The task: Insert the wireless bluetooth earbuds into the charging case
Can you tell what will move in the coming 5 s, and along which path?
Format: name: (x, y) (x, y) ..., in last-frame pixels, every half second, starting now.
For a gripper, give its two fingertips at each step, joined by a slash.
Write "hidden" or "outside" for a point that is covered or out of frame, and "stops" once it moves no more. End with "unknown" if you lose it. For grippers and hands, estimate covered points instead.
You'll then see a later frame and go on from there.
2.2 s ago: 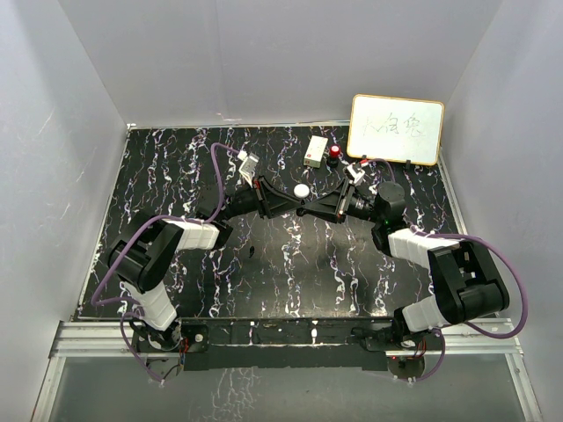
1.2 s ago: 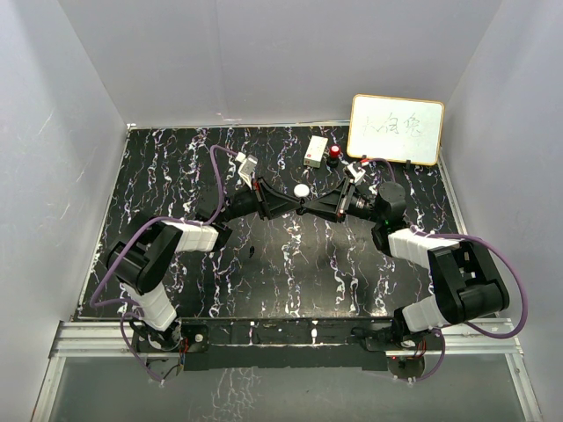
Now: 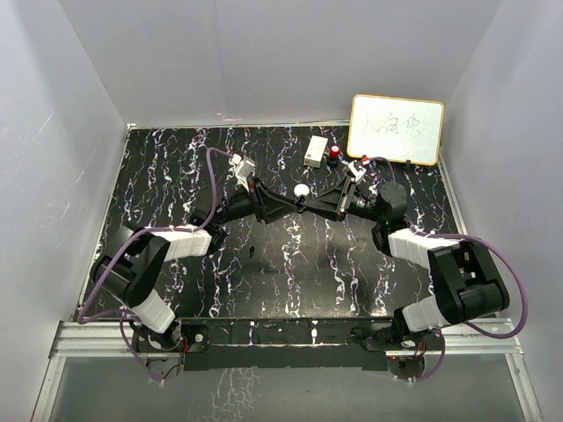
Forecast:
black earbud: (301, 202) (300, 206) (300, 206) (300, 206) (300, 206) (300, 206) (301, 210) (302, 217) stops
robot's left gripper: (295, 203)/(297, 207) (291, 197)/(296, 204) (293, 196)/(298, 203) (293, 197)/(298, 203) (296, 200)/(301, 207) (295, 201)/(300, 208) (275, 199)/(285, 202) (248, 237)/(263, 238) (240, 245)/(256, 247) (244, 246)/(256, 248) (247, 248)/(257, 249)

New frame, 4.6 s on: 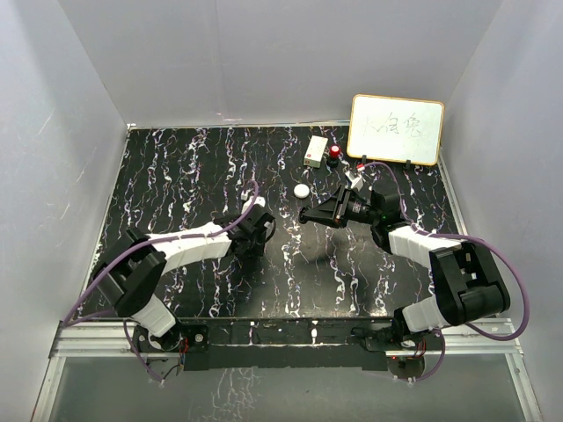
black earbud: hidden hidden hidden hidden hidden hidden (280, 197) (286, 196) (293, 199) (297, 199) (299, 199)
robot's left gripper: (244, 247)/(256, 248) (247, 247)/(257, 249) (250, 248)/(256, 249) (252, 249)/(256, 250) (257, 235)/(260, 236) (261, 200)/(264, 200) (277, 193)/(280, 195) (283, 193)/(285, 195) (291, 195)/(293, 197) (294, 196)/(296, 199) (297, 196)/(299, 199)

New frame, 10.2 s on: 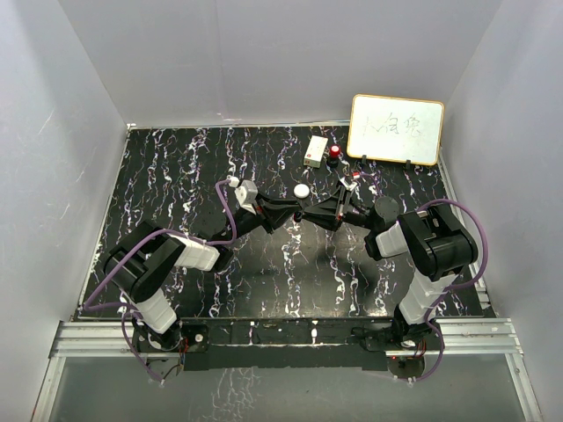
robot's left gripper: (298, 202)/(300, 205) (298, 202)/(300, 205) (298, 202)/(300, 205) (299, 204)/(300, 206) (298, 203)/(300, 206) (298, 203)/(300, 206) (298, 204)/(299, 207) (297, 205)/(299, 208) (287, 197)/(300, 215) (263, 178)/(284, 193) (269, 189)/(290, 205)

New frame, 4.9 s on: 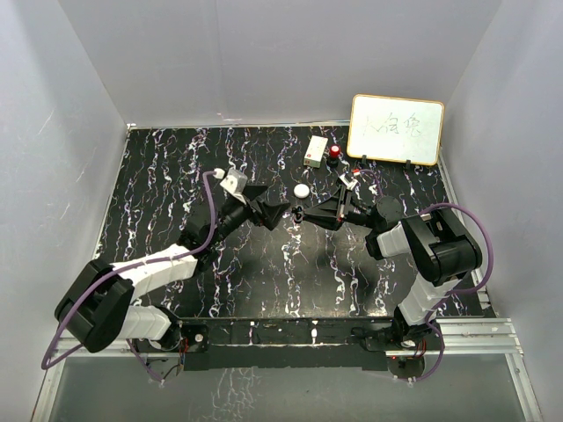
robot's left gripper: (268, 187)/(290, 202) (271, 195)/(292, 214) (275, 197)/(295, 215) (274, 194)/(295, 212) (271, 193)/(293, 211) (271, 194)/(293, 212) (273, 189)/(295, 207) (264, 197)/(288, 213) (280, 215)/(302, 236) (278, 204)/(303, 225) (284, 200)/(309, 221)

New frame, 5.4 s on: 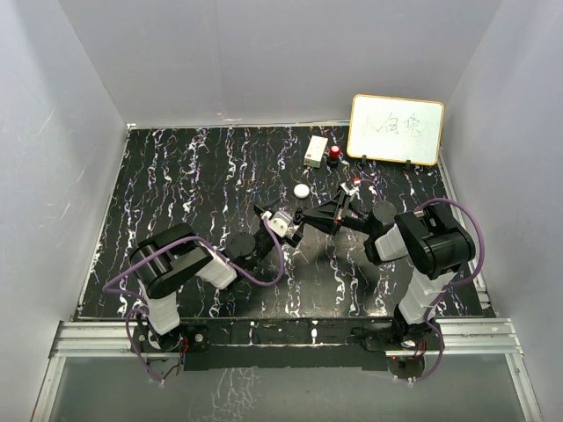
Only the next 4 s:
robot's left gripper: (281, 198)/(307, 219) (273, 194)/(300, 213) (237, 189)/(270, 198) (220, 194)/(253, 196) (224, 196)/(257, 198) (206, 179)/(238, 174) (194, 182)/(222, 171) (187, 182)/(215, 169) (143, 185)/(169, 166)
robot's right gripper: (303, 213)/(302, 216) (304, 215)/(303, 220) (304, 222)/(303, 226) (301, 213)/(301, 216) (302, 215)/(304, 218) (302, 218)/(307, 225) (315, 218)/(328, 235) (377, 201)/(388, 224) (393, 196)/(402, 220)

